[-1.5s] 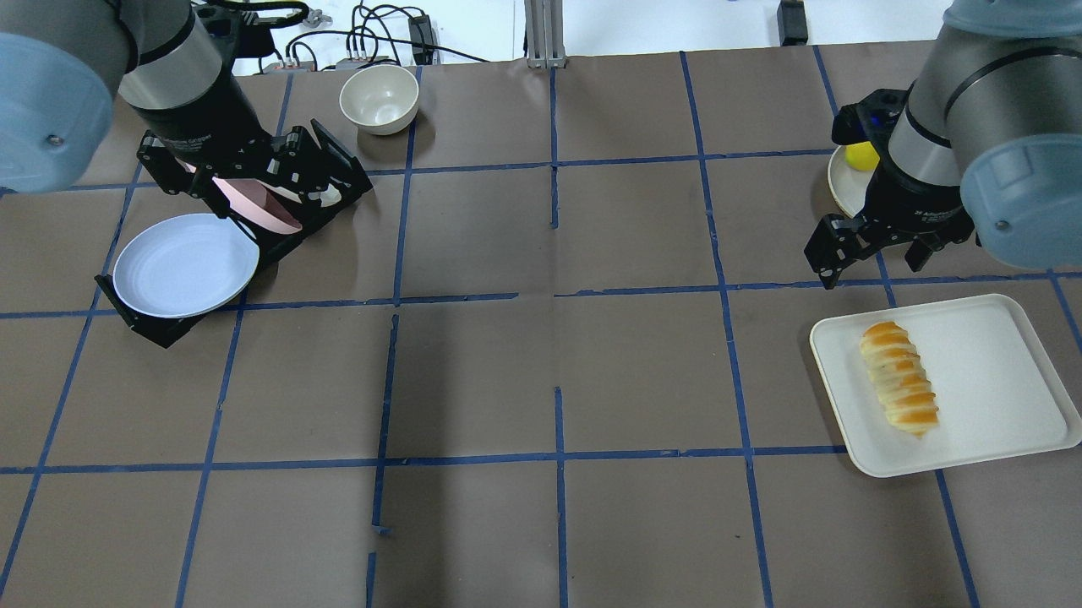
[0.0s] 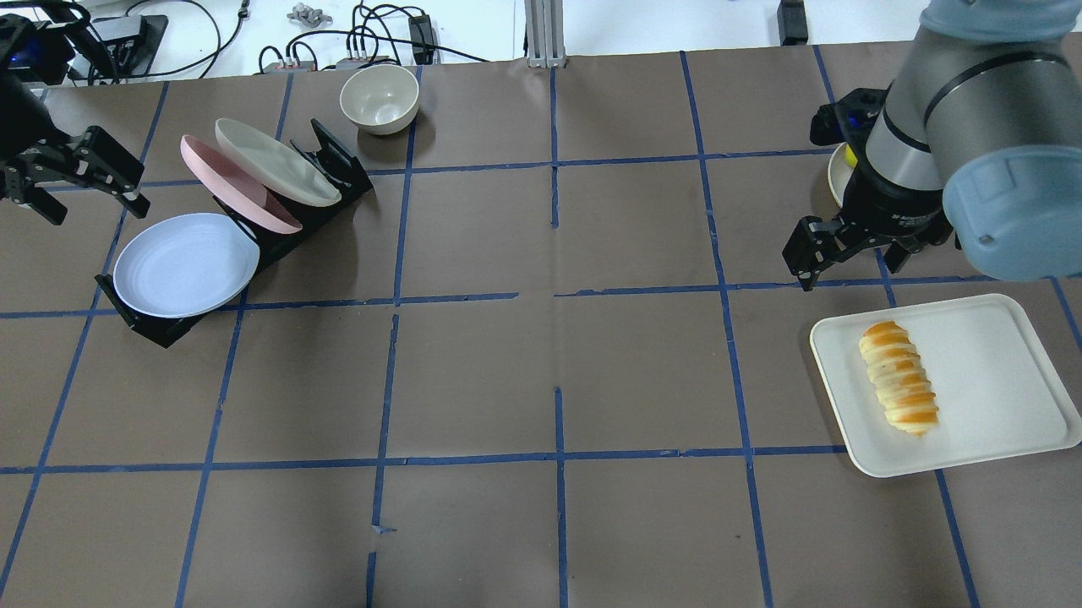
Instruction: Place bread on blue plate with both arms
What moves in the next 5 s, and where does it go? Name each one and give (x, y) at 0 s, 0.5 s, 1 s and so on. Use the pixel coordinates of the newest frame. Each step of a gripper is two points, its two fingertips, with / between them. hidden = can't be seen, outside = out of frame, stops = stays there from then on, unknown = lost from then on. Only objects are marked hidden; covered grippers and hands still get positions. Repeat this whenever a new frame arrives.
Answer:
blue plate: (186, 265) (186, 265) (186, 265) (184, 263) (183, 261) (173, 249) (177, 268) (225, 292) (394, 308) (511, 295) (547, 297)
golden bread roll: (899, 377) (899, 377) (900, 377) (903, 377) (906, 377) (914, 346) (856, 331) (806, 321) (788, 326) (761, 324) (678, 306)
robot's left gripper: (65, 218)/(141, 212) (13, 214)/(73, 215) (84, 237)/(128, 234) (127, 271)/(154, 266) (136, 260)/(141, 259) (114, 238)/(117, 237) (60, 239)/(64, 238) (162, 279)/(166, 278) (338, 299)/(343, 298) (461, 292)/(465, 291) (488, 292)/(495, 289)
robot's right gripper: (807, 283)/(887, 268) (836, 323)/(905, 309) (859, 351)/(922, 338) (856, 371)/(915, 359) (886, 368)/(898, 365) (908, 320)/(915, 319) (851, 295)/(858, 294) (789, 287)/(796, 286) (775, 293)/(782, 292) (761, 292)/(768, 292) (667, 274)/(674, 273)

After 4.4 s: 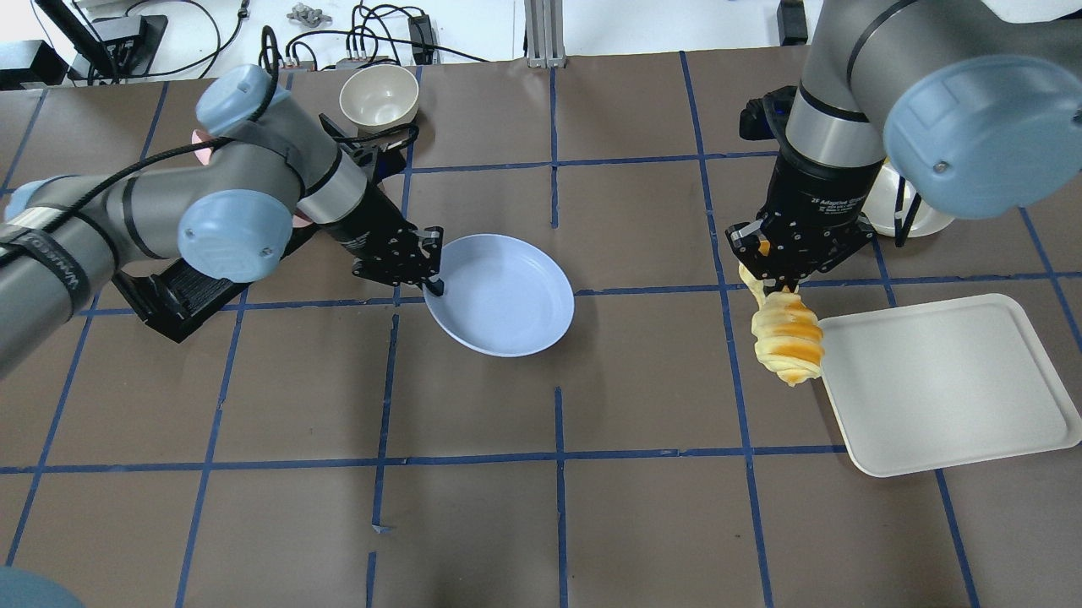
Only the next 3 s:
blue plate: (499, 294) (541, 297) (551, 297) stops
golden bread roll: (784, 329) (702, 311) (616, 293) (555, 281) (534, 277) stops
robot's left gripper: (437, 292)/(441, 291) (485, 295)/(490, 294) (452, 265)/(488, 250) (314, 251)/(377, 226) (253, 243)/(330, 229) (233, 236)/(315, 231) (215, 209)/(302, 203)
robot's right gripper: (770, 296)/(778, 295) (699, 278)/(706, 278) (600, 259)/(605, 259) (544, 265)/(552, 264) (521, 251)/(573, 243) (549, 241)/(610, 227) (666, 242)/(737, 229)

